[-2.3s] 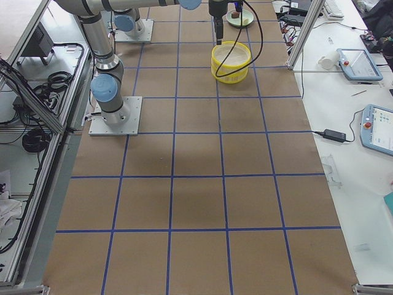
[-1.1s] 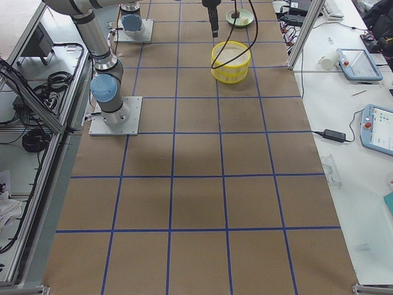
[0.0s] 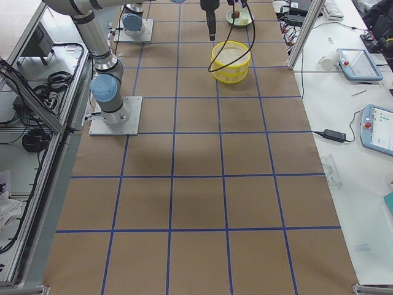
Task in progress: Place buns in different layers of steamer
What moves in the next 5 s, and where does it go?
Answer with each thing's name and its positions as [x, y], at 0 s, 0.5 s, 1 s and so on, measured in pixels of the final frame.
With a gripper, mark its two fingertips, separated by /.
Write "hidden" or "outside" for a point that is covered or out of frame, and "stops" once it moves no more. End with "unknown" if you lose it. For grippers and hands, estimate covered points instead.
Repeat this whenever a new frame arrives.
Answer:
white bun: [244, 20] [244, 20] [244, 20] [244, 20] [243, 18] [242, 16] [241, 14] [239, 13] [238, 14] [237, 15] hidden
robot's left gripper: [237, 9]/[244, 14] [239, 14]/[247, 19] [237, 20]/[245, 24] [238, 21]/[245, 25] [239, 23]/[244, 25] [242, 21]/[243, 22] [240, 16]/[242, 16] [239, 19]/[240, 19] [238, 21]/[239, 22] [236, 20]/[237, 21] [234, 19]/[235, 19]

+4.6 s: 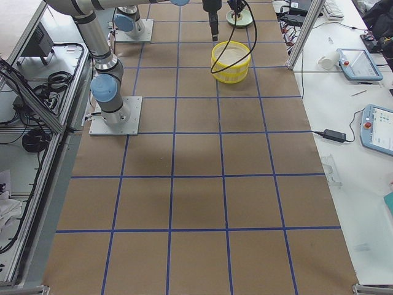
yellow upper steamer layer: [231, 58] [231, 58] [231, 58] [231, 58] [231, 58] [231, 58] [231, 58] [230, 57] [230, 58] [231, 63] [233, 68]
robot's left gripper: [236, 20]/[237, 20] [234, 19]/[235, 20] [231, 21]/[232, 22] [228, 23]/[229, 23] [226, 25]/[227, 25] [225, 25]/[226, 26] [225, 25]/[226, 26] [225, 25]/[226, 25] [226, 24]/[227, 25] [225, 24]/[226, 25] [225, 32]/[226, 32]
robot's right gripper: [214, 30]/[216, 41] [214, 31]/[216, 42] [218, 34]/[220, 46] [230, 45]/[230, 56] [232, 55]/[232, 66] [231, 61]/[230, 72] [230, 64]/[230, 74] [230, 69]/[230, 73] [230, 70]/[230, 71] [231, 66]/[231, 67] [236, 78]/[236, 79]

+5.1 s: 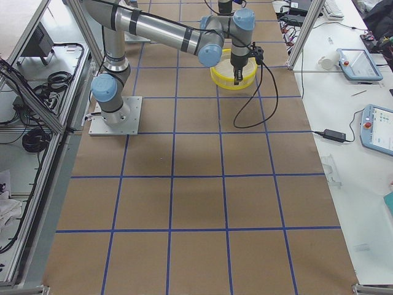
yellow upper steamer layer: [233, 69] [233, 75] [233, 81] [233, 84] [233, 83] [233, 81] [234, 77] [232, 59] [231, 53] stops
robot's left gripper: [225, 34]/[226, 35] [230, 50]/[230, 51] [229, 61]/[231, 62] [224, 58]/[231, 62] [223, 58]/[231, 62] [222, 49]/[230, 54] [223, 24]/[230, 30] [224, 8]/[230, 14] [229, 9]/[232, 16] [230, 12]/[231, 18] [229, 13]/[230, 19]
robot's right gripper: [236, 83]/[237, 84] [236, 96]/[236, 98] [235, 98]/[235, 99] [235, 98]/[235, 99] [235, 98]/[235, 99] [235, 97]/[236, 98] [235, 85]/[235, 87] [230, 66]/[229, 67] stops

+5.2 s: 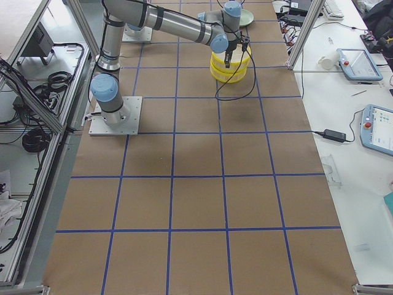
robot's left gripper: [229, 14]/[231, 20] [231, 14]/[232, 20] [231, 16]/[233, 22] [231, 18]/[232, 23] [232, 19]/[232, 21] [234, 11]/[235, 12] [237, 9]/[237, 10] [239, 15]/[240, 16] [241, 28]/[242, 29] [235, 45]/[236, 46] [230, 53]/[232, 55]
robot's right gripper: [228, 68]/[227, 68] [228, 69]/[228, 69] [228, 69]/[228, 70] [227, 69]/[227, 70] [227, 70]/[226, 71] [227, 70]/[226, 71] [227, 67]/[226, 72] [231, 60]/[228, 70] [228, 51]/[227, 64] [216, 41]/[216, 53] [215, 41]/[216, 54]

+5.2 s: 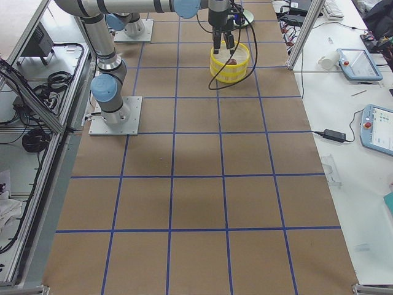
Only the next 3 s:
robot's left gripper: [228, 51]/[232, 55] [224, 39]/[228, 45] [220, 11]/[223, 17] outside outside outside outside
robot's right gripper: [216, 41]/[216, 54] [216, 41]/[217, 53] [220, 39]/[219, 51] [223, 44]/[220, 56] [223, 51]/[219, 62] [223, 55]/[219, 66] [225, 53]/[223, 63]

